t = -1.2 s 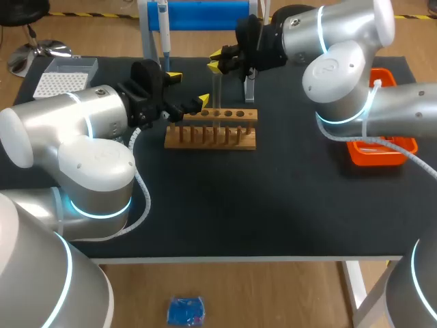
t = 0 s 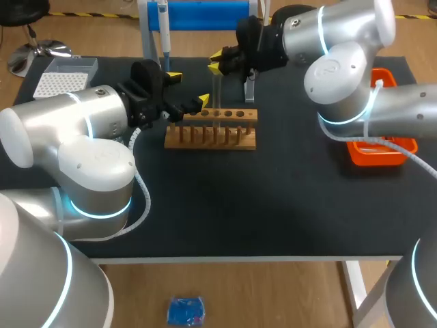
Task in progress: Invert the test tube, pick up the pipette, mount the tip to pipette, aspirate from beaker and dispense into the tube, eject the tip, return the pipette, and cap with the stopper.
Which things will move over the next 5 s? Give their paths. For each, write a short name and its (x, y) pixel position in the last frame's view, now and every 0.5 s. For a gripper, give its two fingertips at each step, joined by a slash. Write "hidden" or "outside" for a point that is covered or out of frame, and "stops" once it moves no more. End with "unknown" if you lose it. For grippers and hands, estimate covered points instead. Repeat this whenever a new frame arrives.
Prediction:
white stopper: (216, 66) (215, 66) (215, 67) (216, 70) (217, 71) (218, 72) stops
robot's right gripper: (208, 68)/(209, 63) (206, 70)/(207, 65) (207, 70)/(208, 65) (208, 71)/(210, 66) (210, 71)/(211, 66) (209, 74)/(211, 69) (210, 76)/(212, 71) (210, 76)/(211, 71) (207, 80)/(213, 57) (217, 76)/(220, 53) (221, 71)/(220, 50)

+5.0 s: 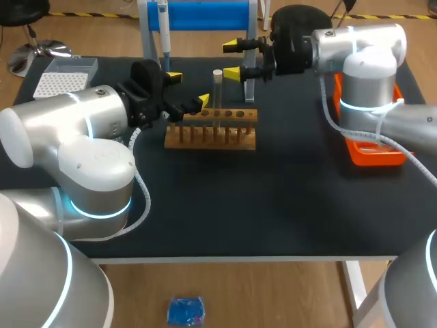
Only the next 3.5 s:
robot's right gripper: (221, 71)/(220, 50) (222, 66)/(220, 58) (214, 63)/(214, 63) (212, 67)/(212, 67) (212, 69)/(212, 69) (212, 72)/(212, 72) (212, 70)/(212, 70) (216, 68)/(214, 59)

